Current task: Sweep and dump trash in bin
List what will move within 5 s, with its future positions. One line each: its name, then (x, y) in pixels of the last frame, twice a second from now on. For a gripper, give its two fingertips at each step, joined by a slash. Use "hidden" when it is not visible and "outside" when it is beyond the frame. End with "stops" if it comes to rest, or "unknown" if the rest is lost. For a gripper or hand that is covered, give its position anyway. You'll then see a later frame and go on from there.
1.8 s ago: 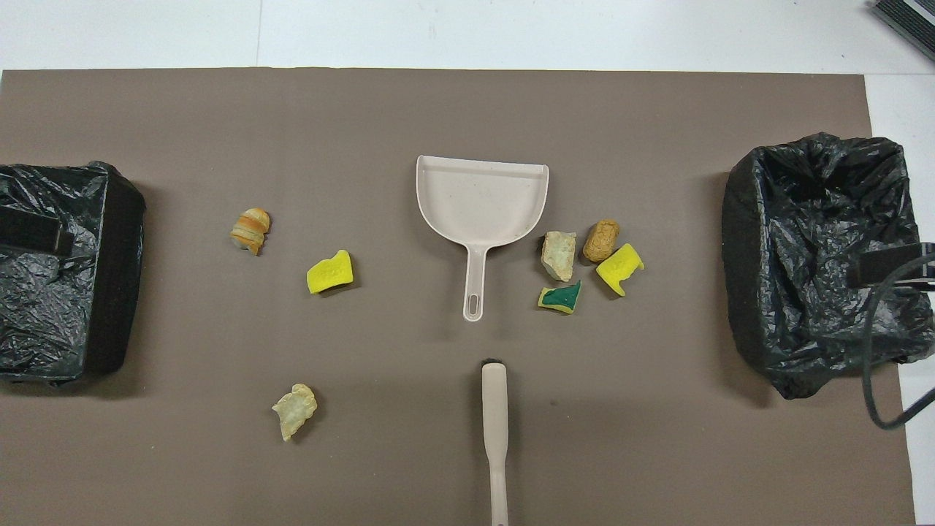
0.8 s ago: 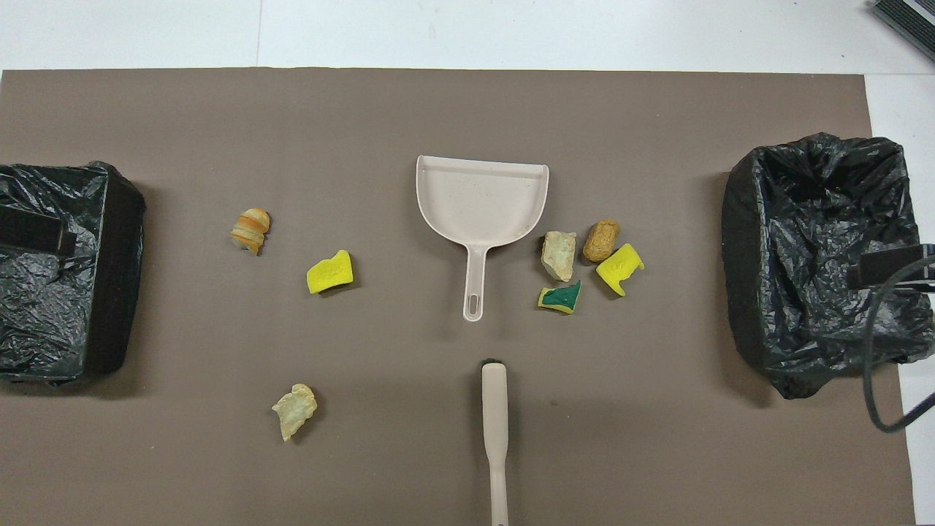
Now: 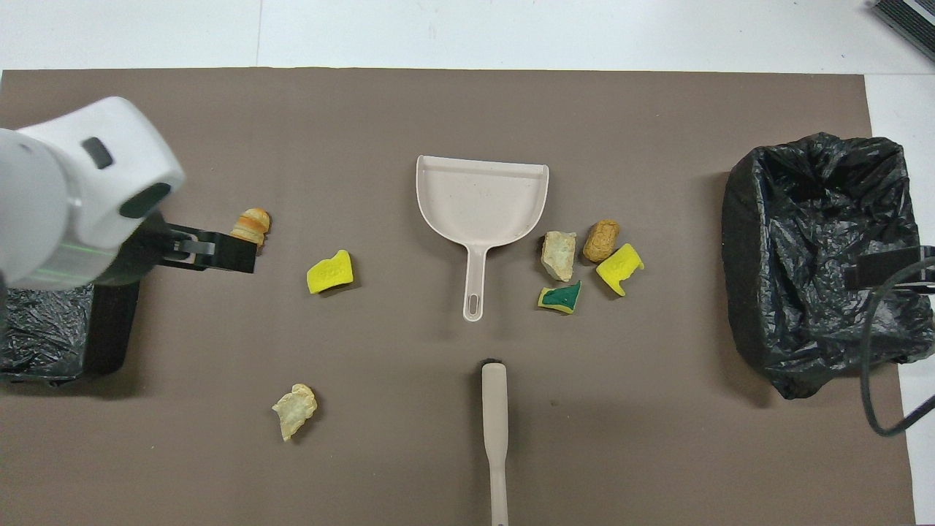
beige hand brush: (497, 450) (497, 450) (497, 450) (497, 450) (497, 450) (496, 451) (494, 452) (492, 453) (411, 393) (281, 296) (205, 239)
robot's left gripper: (252, 261)/(167, 251) (323, 288)/(244, 278) (397, 348)/(322, 338) (474, 440)/(406, 432) (522, 501)/(463, 490) (526, 503)/(473, 490) (511, 491)/(480, 485) (489, 485)/(473, 482) (401, 445)/(385, 443) (290, 331)/(273, 329) (199, 261)/(183, 256)
robot's right gripper: outside/(852, 278) outside/(854, 278) outside/(853, 280) outside/(852, 288) outside/(852, 290) outside/(852, 290) outside/(852, 290) outside/(852, 290) (919, 288)/(832, 283) (712, 235)/(642, 230) (562, 239)/(504, 230)

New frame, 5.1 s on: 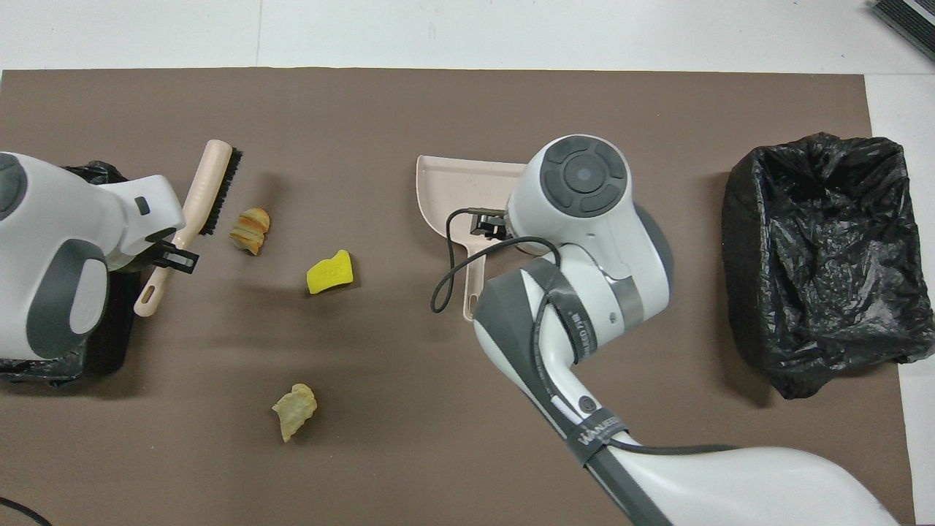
beige dustpan: (481, 224) (481, 224) (481, 224) (474, 224) (480, 213) (474, 233) (457, 282) (442, 317) stops
beige hand brush: (186, 228) (175, 244) (215, 258) (237, 278) (229, 312) (242, 360) (284, 435) (310, 472) (305, 411) (315, 375) (341, 374)
orange striped pastry piece: (251, 231) (253, 232) (269, 239) (305, 260) (314, 266) (314, 266) (314, 266) (314, 266) (314, 266) (321, 258) (325, 258)
yellow sponge piece: (330, 272) (330, 272) (330, 272) (341, 276) (343, 278) (343, 278) (343, 278) (343, 278) (343, 278) (361, 267) (384, 247)
pale pointed pastry piece: (295, 411) (295, 411) (295, 411) (295, 411) (295, 411) (295, 411) hidden hidden (299, 345) (321, 302) (366, 284)
robot's left gripper: (179, 259)/(163, 254) (166, 272)/(152, 265) (221, 294)/(209, 285) (233, 308)/(220, 298) (222, 361)/(205, 355) (278, 433)/(260, 436) (321, 471)/(307, 483) (350, 483)/(339, 497) (343, 410)/(333, 423) (336, 383)/(323, 391) (354, 398)/(339, 399)
robot's right gripper: (544, 243)/(487, 234) (505, 267)/(451, 262) (495, 279)/(463, 275) (483, 282)/(464, 281) (529, 269)/(510, 277) (535, 291)/(525, 308) (516, 327)/(510, 346) (514, 333)/(509, 351) stops

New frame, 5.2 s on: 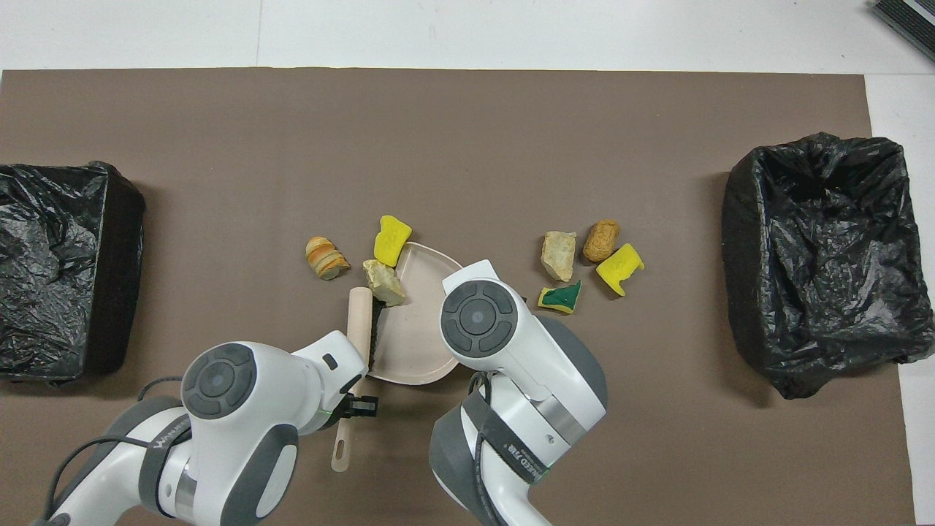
beige dustpan: (435, 319) (435, 319) (433, 319) (431, 317) (430, 316) (430, 316) (430, 316) (447, 316) (482, 316) (524, 308) (643, 283)
beige hand brush: (352, 378) (338, 368) (281, 315) (237, 256) (280, 261) (348, 309) (364, 339) (354, 356) (363, 386) (381, 408) (442, 467)
orange striped pastry piece: (326, 259) (326, 259) (326, 259) (326, 259) (336, 270) (383, 319) (409, 344) (422, 343) (451, 345) (488, 340) (592, 318)
yellow sponge piece: (392, 240) (390, 240) (390, 240) (390, 240) (389, 239) (422, 263) (447, 283) (461, 283) (495, 283) (533, 275) (647, 248)
pale pointed pastry piece: (384, 282) (385, 285) (383, 288) (384, 281) (384, 281) hidden hidden hidden (494, 335) (533, 329) (650, 309)
robot's left gripper: (366, 412)/(352, 410) (373, 431)/(358, 425) (261, 337)/(246, 331) (234, 280)/(221, 273) (297, 301)/(286, 292) (358, 362)/(346, 353) (358, 372)/(344, 364) (349, 381)/(333, 378) (378, 428)/(361, 429) (442, 491)/(426, 493) (462, 504)/(446, 507)
robot's right gripper: (509, 335)/(503, 354) (507, 337)/(501, 355) (507, 338)/(500, 355) (504, 342)/(494, 359) (503, 344)/(493, 360) (502, 344)/(492, 361) (502, 344)/(492, 361) (513, 347)/(502, 364) (584, 349)/(573, 368) (705, 335)/(693, 357) (838, 320)/(823, 341)

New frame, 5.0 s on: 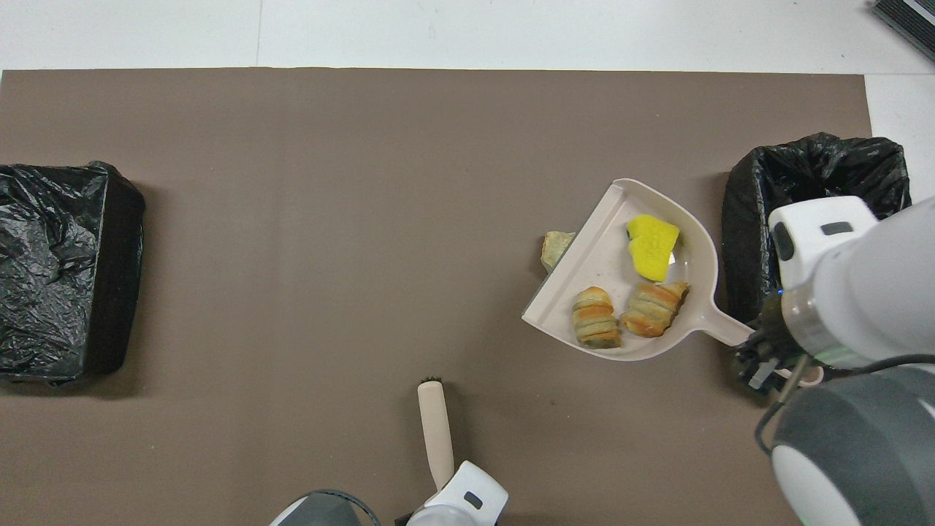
beige dustpan: (647, 282) (778, 261) (924, 250) (931, 266) (934, 269) (898, 253) (837, 231) (632, 189) (522, 177) (472, 186) (443, 201)
orange striped pastry piece: (596, 317) (725, 295) (873, 290) (852, 305) (790, 310) stops
yellow sponge piece: (652, 247) (783, 227) (920, 216) (881, 233) (796, 250) hidden hidden (796, 250) stops
pale pointed pastry piece: (654, 308) (784, 289) (926, 278) (896, 285) (815, 292) hidden hidden (815, 292) stops
robot's left gripper: (462, 504)/(446, 506) (466, 502)/(451, 505) (462, 500)/(445, 502) (478, 487)/(426, 492) (438, 386)/(372, 385) (334, 280)/(256, 276) (172, 255)/(82, 237) (101, 257)/(7, 241) (89, 257)/outside (80, 266)/outside (92, 269)/outside
robot's right gripper: (845, 320)/(830, 340) outside outside outside outside outside (838, 259)/(817, 278) (621, 258)/(599, 264) (484, 247)/(464, 247) (447, 257)/(429, 256) (451, 262)/(429, 260)

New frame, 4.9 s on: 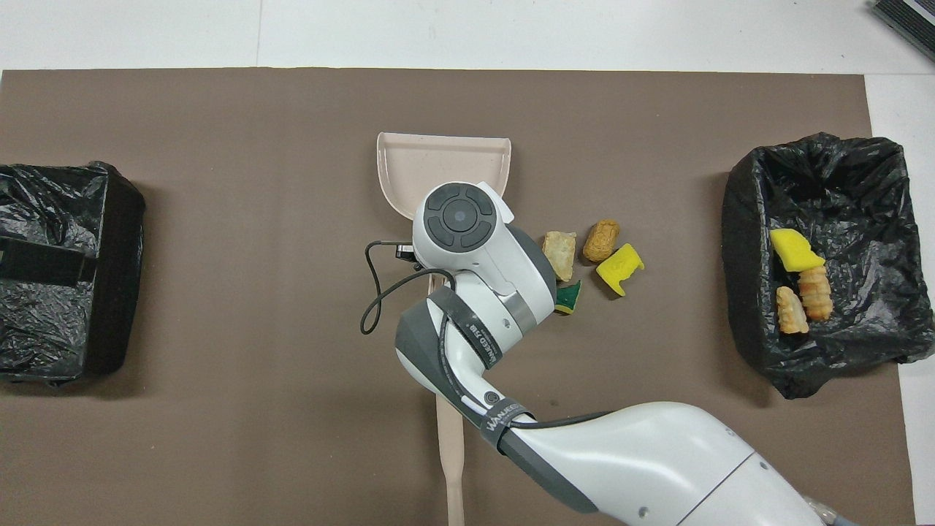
beige dustpan: (443, 200) (444, 204) (444, 205) (444, 205) (444, 205) (444, 205) (443, 203) (439, 200) (424, 200) (427, 242) (420, 270)
beige hand brush: (451, 462) (451, 462) (451, 462) (451, 462) (451, 462) (451, 462) (453, 462) (458, 462) (497, 458) (600, 396) (640, 345)
robot's left gripper: (84, 267)/outside (99, 239)/(2, 219) (259, 203)/(182, 179) (392, 192)/(326, 181) (458, 213)/(402, 207) (463, 251)/(419, 246) (448, 249)/(430, 247) (406, 256)/(387, 248) (382, 256)/(367, 242) (361, 281)/(353, 264) (363, 308)/(358, 289)
robot's right gripper: (447, 260)/(429, 259) (495, 246)/(440, 239) (509, 316)/(445, 313) (503, 452)/(439, 454) (498, 501)/(438, 505) (489, 509)/(432, 514) (475, 508)/(445, 511) (471, 508)/(456, 509) (530, 493)/(514, 494) (625, 420)/(607, 420) (690, 327)/(673, 330)

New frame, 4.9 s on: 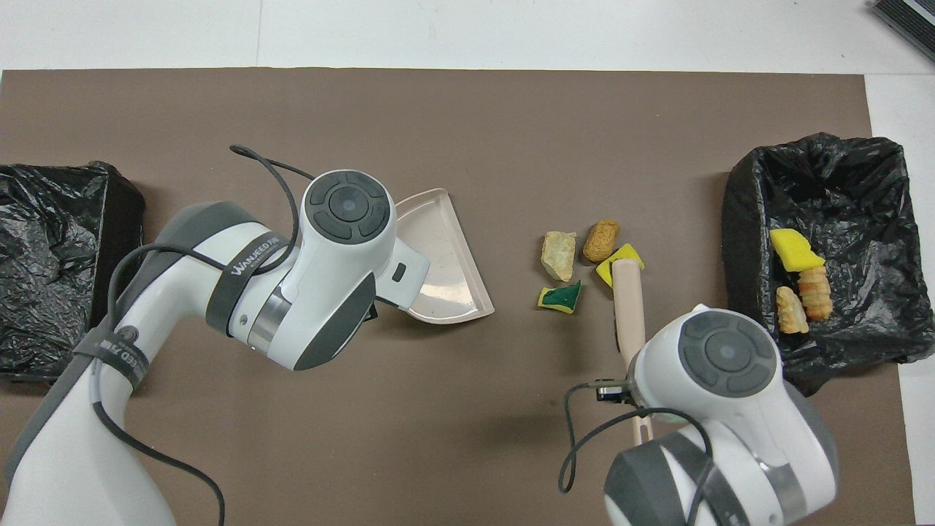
beige dustpan: (415, 264) (434, 288) (440, 296) (438, 298) (436, 298) (435, 298) (434, 297) (434, 297) (434, 297) (433, 294) (399, 266)
beige hand brush: (636, 359) (652, 303) (637, 295) (549, 321) (527, 331) (551, 326) (549, 306) (519, 304) (528, 315) (559, 331) (556, 380)
pale pastry chunk: (558, 254) (558, 254) (553, 255) (507, 239) (480, 230) (481, 231) (479, 230) (462, 234) (458, 238) (460, 236) (427, 209)
brown nugget: (600, 240) (600, 240) (587, 244) (507, 269) (453, 281) (447, 281) (447, 279) (446, 280) (446, 281) (446, 278) (408, 251)
notched yellow sponge piece: (619, 267) (619, 267) (602, 277) (517, 306) (466, 321) (465, 321) (467, 321) (469, 320) (469, 320) (469, 318) (433, 292)
green and yellow sponge piece: (560, 298) (560, 298) (557, 299) (498, 323) (463, 338) (465, 339) (463, 335) (462, 333) (462, 332) (462, 330) (423, 304)
robot's left gripper: (359, 306)/(354, 287) (371, 316)/(367, 297) (372, 322)/(368, 304) (372, 323)/(368, 305) (372, 324)/(368, 306) (373, 323)/(369, 305) (374, 322)/(370, 304) (374, 323)/(369, 305) (374, 324)/(369, 306) (364, 310)/(359, 292) (247, 273)/(243, 253)
robot's right gripper: (681, 347)/(664, 349) (685, 302)/(670, 306) (640, 324)/(625, 328) (544, 357)/(529, 360) (521, 367)/(506, 369) (599, 347)/(584, 352) (573, 318)/(559, 324) (528, 342)/(514, 346) (571, 360)/(554, 363) (575, 405)/(556, 403) (535, 445)/(517, 444)

